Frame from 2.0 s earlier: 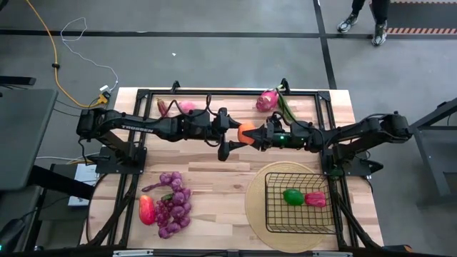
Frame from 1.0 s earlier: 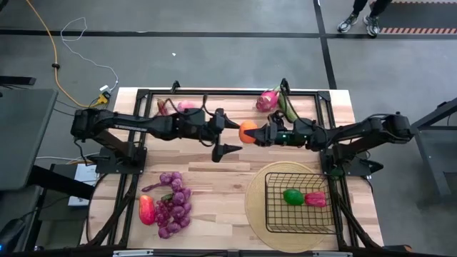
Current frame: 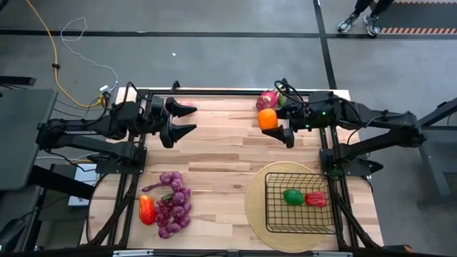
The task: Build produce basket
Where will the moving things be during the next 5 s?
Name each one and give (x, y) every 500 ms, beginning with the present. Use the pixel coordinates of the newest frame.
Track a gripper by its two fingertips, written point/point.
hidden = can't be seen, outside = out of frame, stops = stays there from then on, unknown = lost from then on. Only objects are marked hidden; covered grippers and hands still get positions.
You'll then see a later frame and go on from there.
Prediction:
orange fruit: (268, 120) (272, 148) (280, 187) (278, 200) hidden hidden hidden (276, 194) stops
robot's left gripper: (197, 109)/(196, 125) (194, 102)/(197, 120) stops
robot's right gripper: (262, 132)/(265, 117) (268, 157)/(268, 144) (282, 200)/(283, 183) (281, 205)/(280, 187) (279, 205)/(281, 188) (280, 205)/(281, 188) (280, 207)/(281, 187) (285, 193)/(288, 173) (270, 151)/(275, 135) (272, 132)/(272, 117) (273, 134)/(272, 119)

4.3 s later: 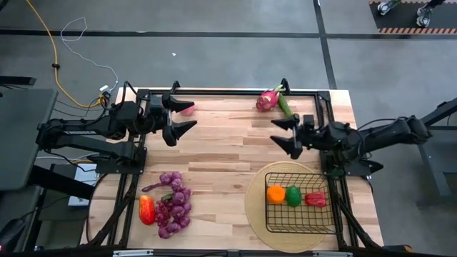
pink peach: (186, 108) (186, 108) (186, 108) (186, 108) (186, 108) (186, 108) (187, 109) (189, 110) (189, 109) (207, 101) (210, 131)
robot's left gripper: (194, 104)/(197, 121) (193, 102)/(197, 119) (193, 102)/(197, 119) (188, 94)/(197, 105) (175, 96)/(192, 99) (176, 100)/(192, 104) (181, 105)/(195, 111) (184, 108)/(197, 114) (188, 107)/(199, 112) (206, 98)/(214, 106) (212, 125)/(215, 138)

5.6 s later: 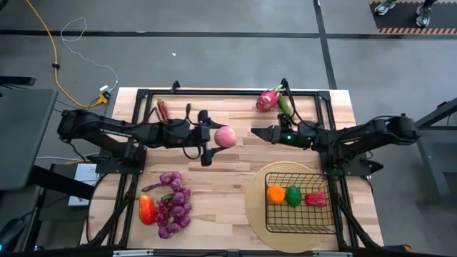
pink peach: (225, 137) (235, 141) (240, 143) (242, 144) (243, 144) (248, 146) (248, 145) (249, 143) (264, 128) (270, 124) (275, 131)
robot's left gripper: (228, 129)/(230, 147) (240, 135)/(241, 152) (241, 133)/(242, 150) (245, 135)/(246, 152) (246, 137)/(247, 154) (251, 138)/(252, 154) (251, 135)/(253, 153) (249, 134)/(252, 152) (218, 116)/(222, 134) (194, 112)/(191, 126) (192, 109)/(189, 123)
robot's right gripper: (251, 130)/(251, 131) (250, 133)/(250, 136) (249, 143)/(250, 146) (246, 142)/(249, 145) (246, 139)/(249, 142) (245, 142)/(248, 146) (245, 142)/(248, 146) (246, 141)/(248, 145) (262, 126)/(262, 125) (273, 119)/(270, 113) (273, 123)/(269, 116)

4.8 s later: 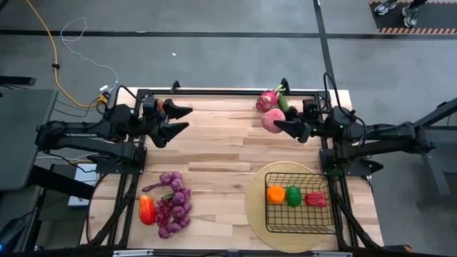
pink peach: (273, 121) (278, 146) (306, 205) hidden hidden hidden hidden (315, 214) stops
robot's left gripper: (193, 110)/(189, 123) (192, 107)/(190, 121) (192, 106)/(191, 121) (191, 106)/(191, 121) (191, 105)/(191, 120) (191, 105)/(191, 120) (191, 105)/(191, 120) (190, 103)/(191, 117) (190, 103)/(191, 117) (192, 105)/(194, 119) (197, 109)/(200, 127)
robot's right gripper: (273, 121)/(270, 114) (276, 150)/(276, 142) (299, 212)/(309, 206) (301, 215)/(316, 213) (306, 211)/(321, 208) (305, 212)/(324, 208) (299, 200)/(317, 197) (282, 157)/(293, 153) (260, 151)/(265, 138) (257, 129)/(258, 115) (265, 128)/(267, 113)

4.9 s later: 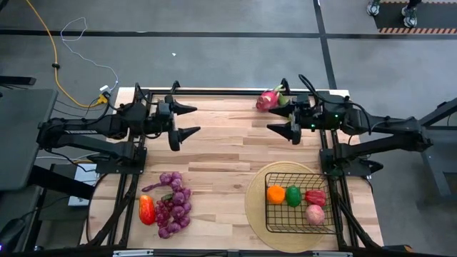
red chili pepper: hidden hidden (163, 111) (163, 111) (163, 111) hidden hidden hidden (208, 125) (218, 128) (230, 130)
robot's left gripper: (197, 109)/(200, 127) (181, 96)/(194, 106) (154, 105)/(170, 105) (156, 112)/(171, 109) (156, 113)/(170, 108) (161, 115)/(170, 112) (168, 117)/(173, 116) (192, 112)/(197, 114) (207, 128)/(207, 135) (218, 135)/(218, 141) (232, 133)/(232, 139)
robot's right gripper: (267, 126)/(268, 112) (257, 126)/(262, 113) (256, 127)/(261, 114) (256, 129)/(261, 117) (256, 129)/(261, 117) (256, 128)/(261, 118) (256, 129)/(261, 119) (256, 127)/(260, 116) (256, 129)/(258, 116) (240, 138)/(240, 121) (233, 137)/(231, 120)

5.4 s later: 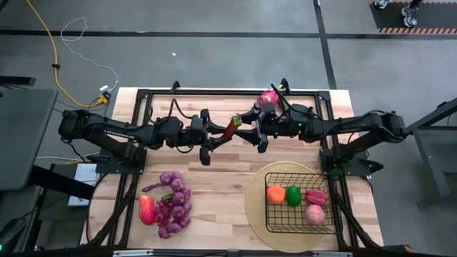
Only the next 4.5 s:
red chili pepper: (231, 128) (229, 128) (251, 126) (278, 167) (292, 195) (290, 211) (287, 216) stops
robot's left gripper: (232, 131)/(232, 138) (229, 130)/(229, 141) (207, 119)/(206, 131) (200, 117)/(199, 130) (200, 117)/(199, 130) (200, 117)/(199, 129) (200, 116)/(199, 128) (196, 119)/(194, 131) (188, 117)/(187, 130) (194, 114)/(194, 126)
robot's right gripper: (233, 131)/(232, 119) (233, 124)/(233, 120) (252, 124)/(252, 119) (274, 156)/(272, 152) (295, 200)/(296, 197) (292, 214)/(291, 208) (292, 219)/(291, 208) (266, 176)/(269, 164) (251, 144)/(255, 136) (252, 130)/(255, 121)

